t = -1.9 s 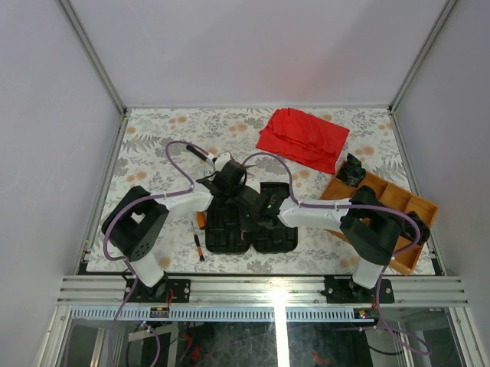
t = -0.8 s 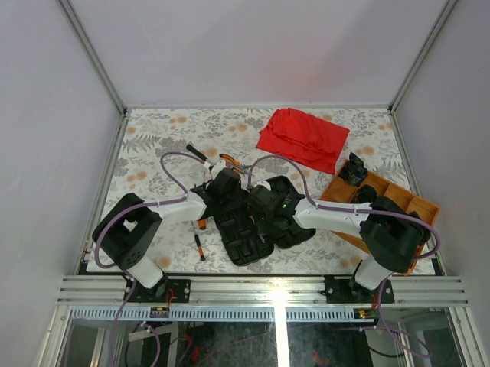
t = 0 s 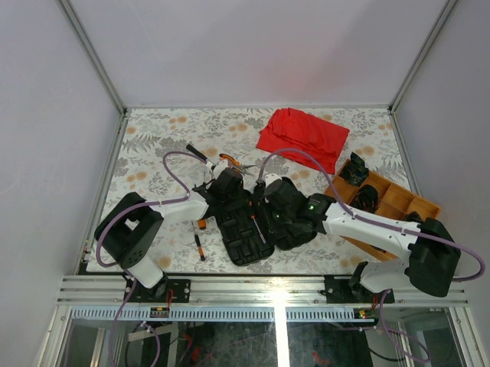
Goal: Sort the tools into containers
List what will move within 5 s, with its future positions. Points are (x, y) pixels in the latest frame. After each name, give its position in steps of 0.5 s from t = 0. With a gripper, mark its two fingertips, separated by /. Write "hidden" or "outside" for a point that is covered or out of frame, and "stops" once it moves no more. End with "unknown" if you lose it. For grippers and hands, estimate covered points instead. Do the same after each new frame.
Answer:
open black tool case: (262, 220) (262, 220) (262, 220) (262, 220) (262, 220) (262, 220) (263, 220) (264, 220) (263, 222) (253, 229) (253, 229)
thin orange and black screwdriver: (255, 221) (255, 221) (255, 221) (255, 221) (255, 221) (255, 221) (255, 221) (256, 222) (254, 224) (244, 227) (244, 227)
robot's left gripper: (242, 202)/(248, 200) (243, 202)/(248, 200) (243, 202)/(248, 200) (243, 202)/(248, 200) (243, 202)/(248, 200) (243, 202)/(248, 200) (244, 202)/(250, 201) (245, 203)/(250, 202) (244, 201)/(249, 199) (227, 196)/(239, 194) (197, 207)/(213, 201)
robot's right gripper: (264, 225)/(265, 225) (264, 237)/(264, 237) (263, 240)/(264, 239) (263, 237)/(264, 237) (262, 234)/(263, 234) (262, 236)/(262, 236) (262, 237)/(262, 237) (263, 239)/(263, 239) (259, 236)/(260, 236) (260, 221)/(265, 218) (255, 229)/(267, 224)

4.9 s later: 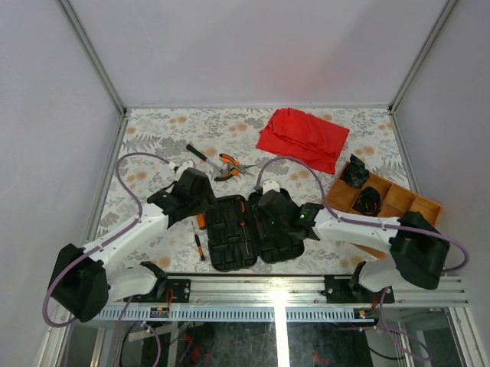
open black tool case: (253, 229) (253, 229) (258, 227) (267, 224) stops
large orange-handled screwdriver: (200, 209) (200, 209) (200, 209) (200, 209) (200, 209) (200, 209) (205, 209) (217, 213) (246, 233) (255, 239) (254, 239)
thin orange and black screwdriver: (244, 227) (244, 227) (249, 225) (258, 223) stops
robot's left gripper: (200, 207)/(215, 202) (187, 208)/(205, 200) (180, 212)/(200, 201) (184, 214)/(199, 206) (190, 211)/(200, 206) (195, 210)/(203, 207) (198, 212)/(202, 210) (219, 214)/(223, 212) (252, 236)/(256, 235) (255, 239)/(259, 237) (249, 234)/(260, 229)
robot's right gripper: (257, 229)/(269, 224) (249, 230)/(261, 225) (252, 225)/(258, 223) (265, 221)/(271, 219) (267, 221)/(275, 217) (270, 224)/(277, 221) (271, 223)/(278, 221) (283, 209)/(291, 208) (291, 211)/(299, 210) (293, 212)/(300, 211) (289, 217)/(298, 215)

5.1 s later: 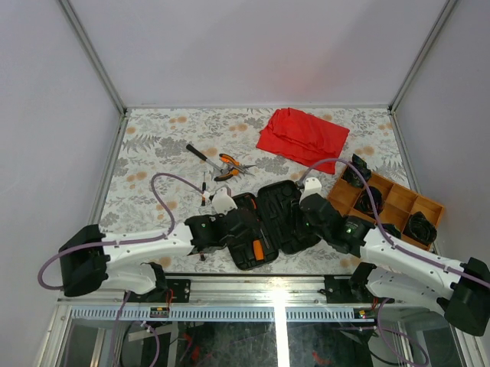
robot's left gripper: (247, 229)/(259, 224) (219, 215)/(231, 208) (222, 227)/(232, 222) (224, 229)/(233, 226) (223, 225)/(233, 222) (223, 226)/(233, 222) (218, 222)/(230, 217) (208, 219)/(225, 212) (213, 213)/(232, 206) (226, 213)/(237, 210) (230, 211)/(236, 210)
robot's right gripper: (286, 219)/(294, 217) (260, 229)/(265, 227) (251, 230)/(255, 228) (246, 233)/(250, 231) (249, 223)/(254, 220) (251, 239)/(255, 237) (253, 241)/(256, 240) (256, 239)/(260, 236) (261, 235)/(266, 232) (256, 240)/(260, 238) (255, 240)/(258, 239)

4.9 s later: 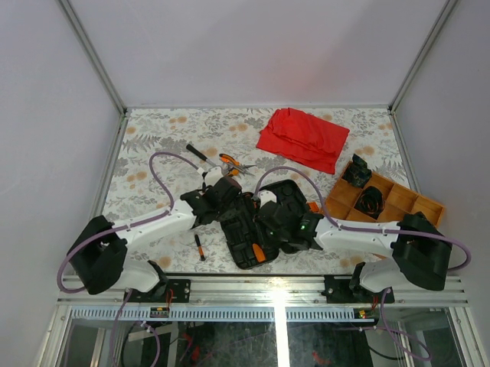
robot's left gripper: (230, 212)/(236, 210) (218, 210)/(225, 207) (214, 216)/(221, 213) (219, 216)/(225, 213) (219, 217)/(225, 214) (220, 222)/(225, 220) (223, 224)/(226, 222) (223, 222)/(227, 221) (223, 221)/(226, 220) (209, 219)/(221, 214) (194, 235)/(207, 229)
robot's right gripper: (255, 240)/(258, 238) (252, 238)/(256, 236) (249, 234)/(252, 232) (252, 236)/(254, 235) (252, 234)/(252, 234) (250, 233)/(250, 233) (250, 235)/(250, 235) (251, 236)/(251, 236) (248, 232)/(251, 231) (261, 220)/(267, 217) (277, 226)/(288, 222)

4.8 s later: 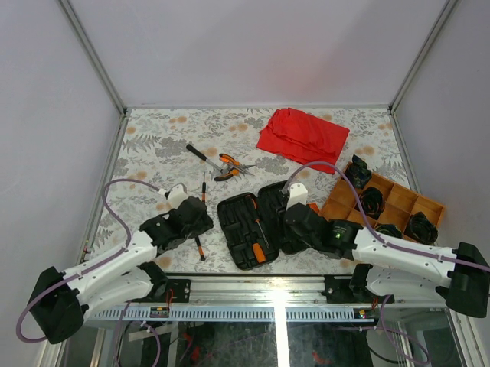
small orange and black screwdriver: (198, 242) (198, 242) (200, 241) (203, 241) (220, 222) (245, 215) (257, 216) (266, 216) (272, 218) (271, 226) (269, 249)
robot's left gripper: (198, 226)/(211, 220) (195, 242)/(208, 236) (199, 247)/(210, 243) (205, 248)/(206, 248) (218, 232)/(219, 232) (248, 222)/(249, 222) (257, 227)/(258, 227) (249, 223)/(258, 224) (228, 222)/(243, 221) (225, 221)/(245, 219) (228, 222)/(248, 221)
robot's right gripper: (275, 225)/(285, 221) (278, 229)/(289, 225) (278, 231)/(288, 227) (277, 231)/(288, 227) (272, 217)/(283, 215) (256, 213)/(266, 212) (251, 216)/(253, 216) (259, 213)/(260, 213) (269, 216)/(270, 216) (262, 224)/(263, 223) (257, 249)/(258, 247)

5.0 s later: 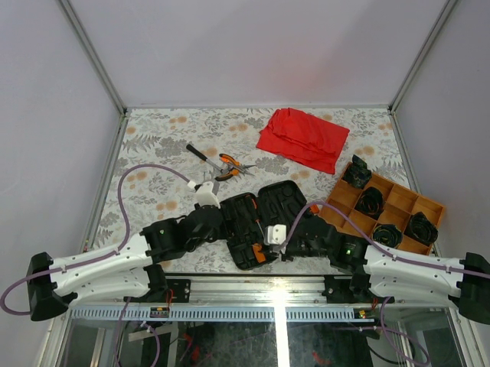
small orange and black screwdriver: (269, 251) (266, 245) (262, 236) (259, 230) (256, 225) (248, 219) (236, 217) (236, 217) (239, 217) stops
robot's left gripper: (229, 222)/(249, 221) (249, 223)/(265, 227) (263, 235)/(272, 241) (272, 243)/(273, 244) (269, 239)/(269, 239) (259, 231)/(259, 231) (250, 224)/(251, 225) (251, 221)/(252, 221) stops
robot's right gripper: (258, 249)/(258, 247) (269, 245)/(268, 243) (271, 240)/(270, 238) (272, 238)/(272, 236) (277, 240)/(273, 225) (275, 235)/(278, 215) (275, 213)/(289, 203) (270, 210)/(279, 213) (263, 209)/(267, 212) (263, 211)/(267, 216) (262, 212)/(266, 218)

